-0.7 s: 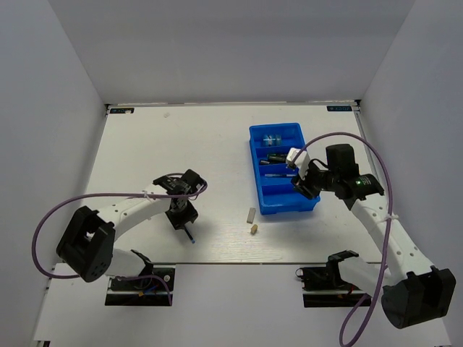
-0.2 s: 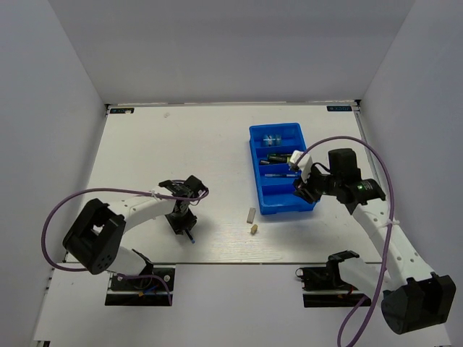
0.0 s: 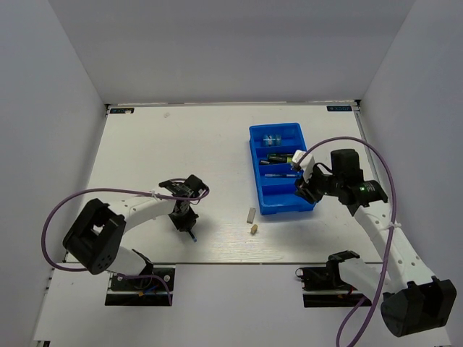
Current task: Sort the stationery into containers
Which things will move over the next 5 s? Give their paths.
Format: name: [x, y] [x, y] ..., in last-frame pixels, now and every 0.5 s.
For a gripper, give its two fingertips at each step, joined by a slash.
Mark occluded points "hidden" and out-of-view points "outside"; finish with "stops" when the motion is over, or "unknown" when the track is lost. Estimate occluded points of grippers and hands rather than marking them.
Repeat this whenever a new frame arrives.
blue pen: [187, 228] hidden hidden hidden hidden hidden hidden hidden [291, 180] hidden hidden
robot's left gripper: [187, 229]/[188, 228] [210, 197]/[210, 197] [270, 167]/[270, 167] [282, 166]/[282, 166] [275, 155]/[285, 169] [234, 157]/[238, 159] [181, 219]/[189, 220] [177, 225]/[185, 226] [176, 227]/[184, 227] [196, 224]/[205, 225] [235, 211]/[246, 213]
robot's right gripper: [294, 192]/[299, 184] [301, 188]/[301, 188] [316, 186]/[316, 186] [320, 191]/[320, 191] [310, 195]/[315, 193] [284, 214]/[285, 204] [271, 235]/[263, 225] [256, 228]/[250, 220] [257, 234]/[252, 228] [244, 216]/[243, 213] [284, 200]/[284, 197]

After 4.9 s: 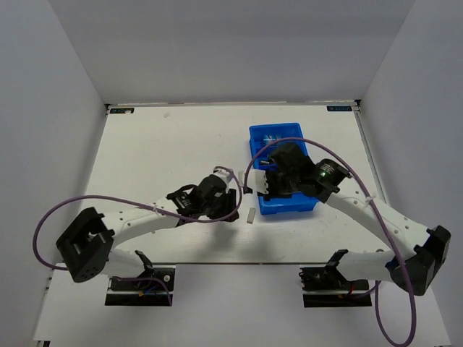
grey rectangular eraser: [251, 215] [251, 215] hidden hidden hidden hidden hidden hidden hidden [281, 193] hidden
robot's left gripper: [227, 213]/[238, 216] [251, 207]/[262, 209] [250, 213]/[261, 215] [246, 213]/[257, 216] [246, 212]/[256, 214] [248, 215]/[255, 217] [239, 218]/[243, 219] [236, 209]/[240, 211] [280, 195]/[283, 199] [272, 193]/[275, 197] [271, 193]/[275, 197]
robot's right gripper: [268, 190]/[268, 187] [294, 196]/[295, 194] [292, 202]/[294, 187] [294, 196]/[298, 181] [296, 191]/[302, 177] [296, 190]/[303, 176] [297, 190]/[304, 176] [307, 178]/[307, 178] [307, 188]/[313, 183] [310, 192]/[323, 181] [312, 192]/[327, 182]

